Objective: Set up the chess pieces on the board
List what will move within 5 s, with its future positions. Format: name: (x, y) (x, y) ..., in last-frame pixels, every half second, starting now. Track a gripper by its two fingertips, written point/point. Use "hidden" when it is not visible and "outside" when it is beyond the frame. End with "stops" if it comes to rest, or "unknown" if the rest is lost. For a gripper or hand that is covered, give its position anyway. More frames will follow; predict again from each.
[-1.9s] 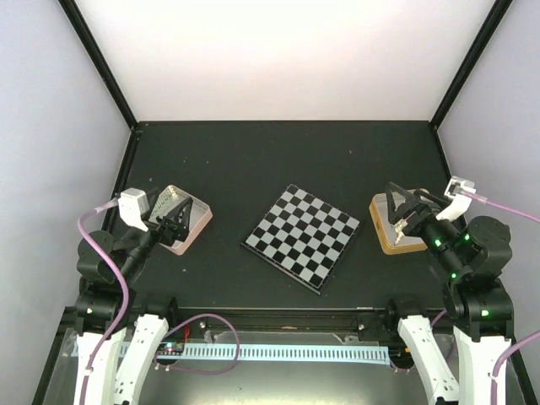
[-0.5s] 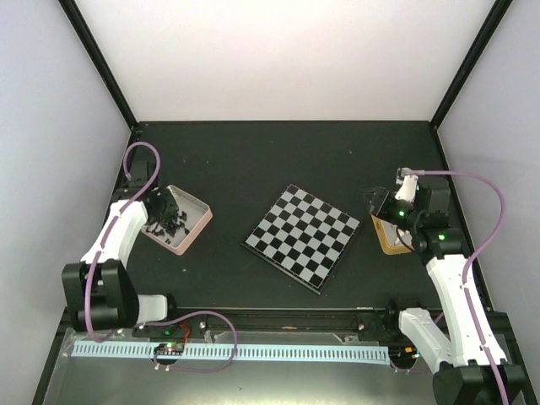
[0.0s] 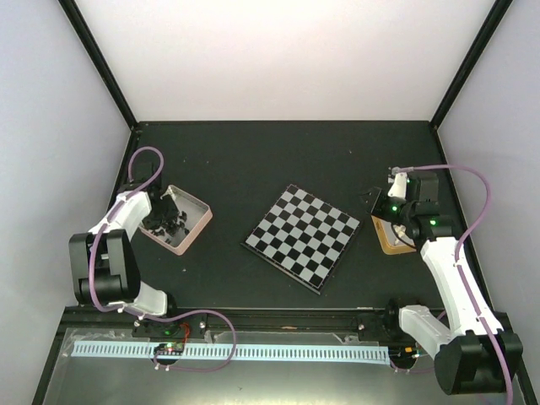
black chess piece: hidden hidden hidden (171, 214) (171, 214) hidden (265, 205) (269, 209) stops
left gripper: (175, 215)/(168, 222) (176, 214)/(170, 220) (175, 213)/(169, 218) (174, 212)/(169, 216) (178, 208)/(174, 212) (194, 195)/(191, 200) (250, 199)/(246, 203) (271, 205)/(267, 208) (273, 208)/(267, 211) stops

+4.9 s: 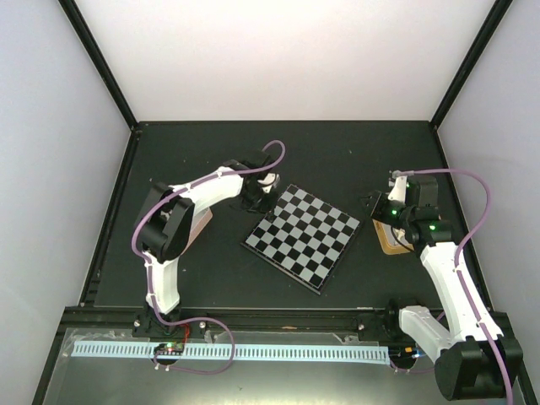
left gripper: (273, 210)/(267, 213) (278, 201)/(273, 203) (278, 202)/(273, 205) (278, 203)/(273, 206) (279, 203)/(273, 207) (267, 194)/(260, 198) (200, 203)/(193, 209) (170, 217)/(163, 224) (166, 218)/(159, 224) (164, 219)/(159, 224) (172, 210)/(168, 214)

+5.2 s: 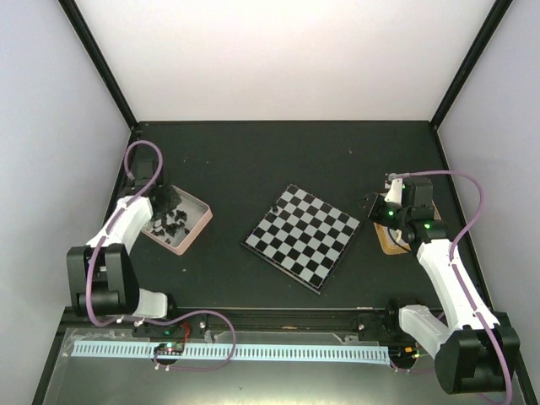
left gripper: (179, 201)/(175, 206) (239, 213)/(236, 218) (259, 226)/(256, 231) (261, 229)/(256, 233) (260, 230)/(256, 234) (261, 229)/(256, 234) (253, 225)/(248, 232) (202, 206)/(197, 213) (179, 212)/(173, 218) (175, 212)/(170, 216) (186, 199)/(181, 204)

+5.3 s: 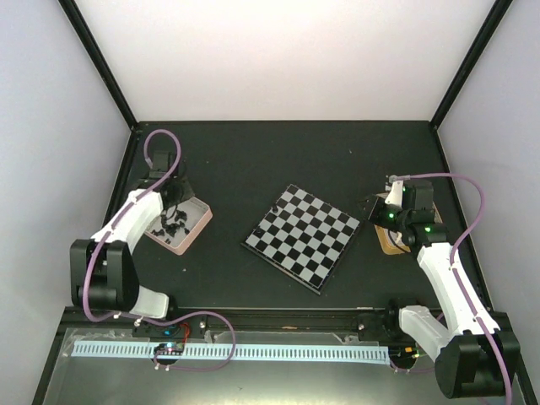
left gripper: (192, 192)/(188, 197) (230, 184)/(226, 189) (260, 185)/(256, 189) (291, 186)/(286, 190) (295, 186)/(290, 190) (296, 183)/(290, 187) (281, 185)/(274, 189) (211, 209)/(205, 216) (187, 221)/(181, 228) (176, 225)/(170, 231) (175, 216)/(170, 221)
right gripper: (357, 204)/(367, 197) (356, 205)/(367, 197) (356, 205)/(366, 198) (355, 206)/(365, 199) (355, 206)/(365, 199) (355, 206)/(365, 199) (353, 209)/(363, 201) (346, 220)/(353, 208) (340, 224)/(345, 213) (335, 226)/(341, 216) (335, 225)/(340, 215)

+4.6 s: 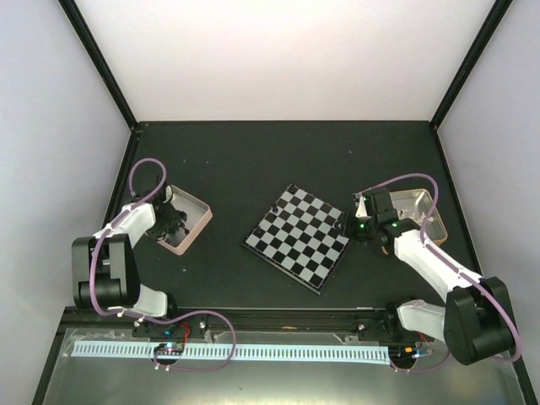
black chess piece: (171, 229) hidden hidden hidden hidden hidden (281, 201) stops
left gripper: (175, 225)/(169, 230) (176, 212)/(171, 217) (198, 201)/(194, 205) (247, 191)/(243, 195) (286, 185)/(282, 188) (286, 191)/(281, 194) (284, 198)/(279, 200) stops

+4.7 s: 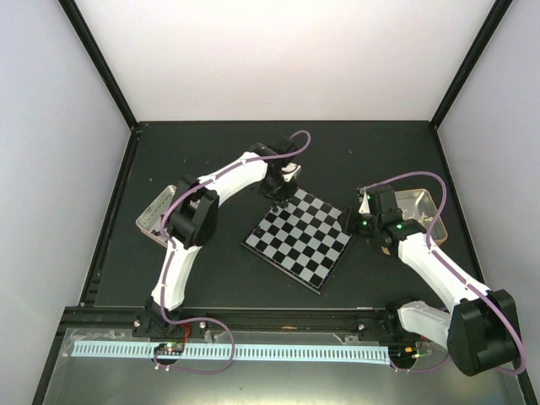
left gripper: (285, 201)/(279, 203) (286, 199)/(279, 202) (287, 196)/(280, 199) (256, 192)/(249, 197) (206, 197)/(201, 203) (184, 209)/(178, 215) (183, 212)/(177, 217) (183, 212)/(178, 216) (203, 187)/(199, 192) (280, 180)/(277, 184) (307, 183)/(303, 186)

